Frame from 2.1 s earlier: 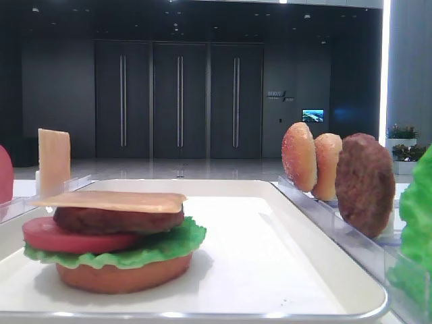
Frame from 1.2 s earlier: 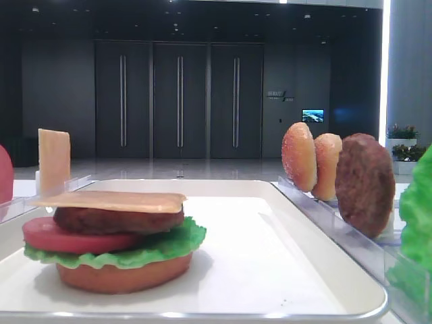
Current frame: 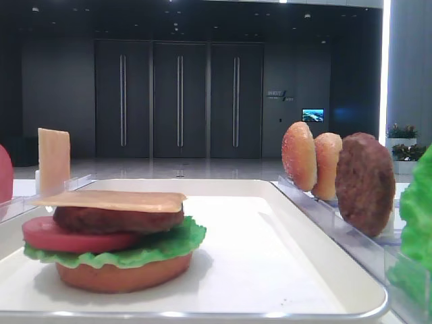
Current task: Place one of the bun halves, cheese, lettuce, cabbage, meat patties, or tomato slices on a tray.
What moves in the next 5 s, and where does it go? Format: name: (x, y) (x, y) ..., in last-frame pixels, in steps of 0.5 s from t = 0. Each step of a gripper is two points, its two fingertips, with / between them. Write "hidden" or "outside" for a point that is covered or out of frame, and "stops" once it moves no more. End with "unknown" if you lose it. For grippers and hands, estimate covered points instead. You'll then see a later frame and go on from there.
sesame top bun half: (299, 157) (299, 157) (299, 157) (299, 157) (299, 157) (299, 157) (299, 157) (299, 157) (299, 157) (300, 150) (301, 120)
black two-finger gripper: outside outside (421, 45)/(431, 47) (339, 60)/(360, 63) (285, 80)/(321, 85) (276, 91)/(324, 99) (268, 102)/(316, 113) (267, 126)/(313, 135) (274, 143)/(313, 148) (287, 139)/(311, 139) (288, 108)/(311, 109)

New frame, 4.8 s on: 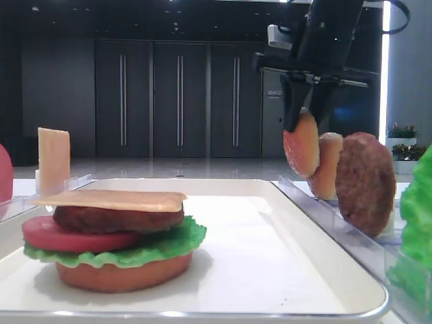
sesame top bun half: (301, 142) (300, 72) (331, 45) (398, 2) hidden hidden (110, 8) (64, 32) (66, 79) (87, 109) (100, 128)
black two-finger gripper: (289, 131)/(312, 131) (288, 59)/(310, 61) (315, 28)/(343, 30) outside outside outside outside outside (75, 21)/(94, 76) (95, 56)/(114, 106) (106, 79)/(124, 126)

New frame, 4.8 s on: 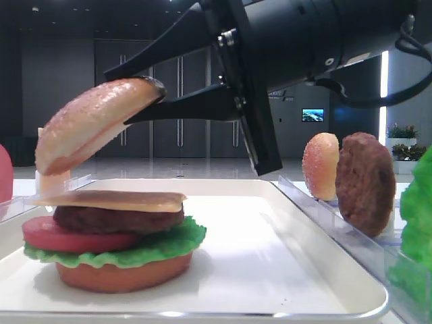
sesame top bun half: (99, 125) (101, 132) (103, 139) (106, 146) (110, 153) (121, 164) (127, 177) stops
black two-finger gripper: (105, 75)/(124, 122) (106, 83)/(125, 129) (108, 91)/(126, 136) (109, 96)/(129, 145) (110, 97)/(137, 159) (114, 108)/(157, 179) (155, 89)/(204, 137) (276, 59)/(318, 82) outside outside outside

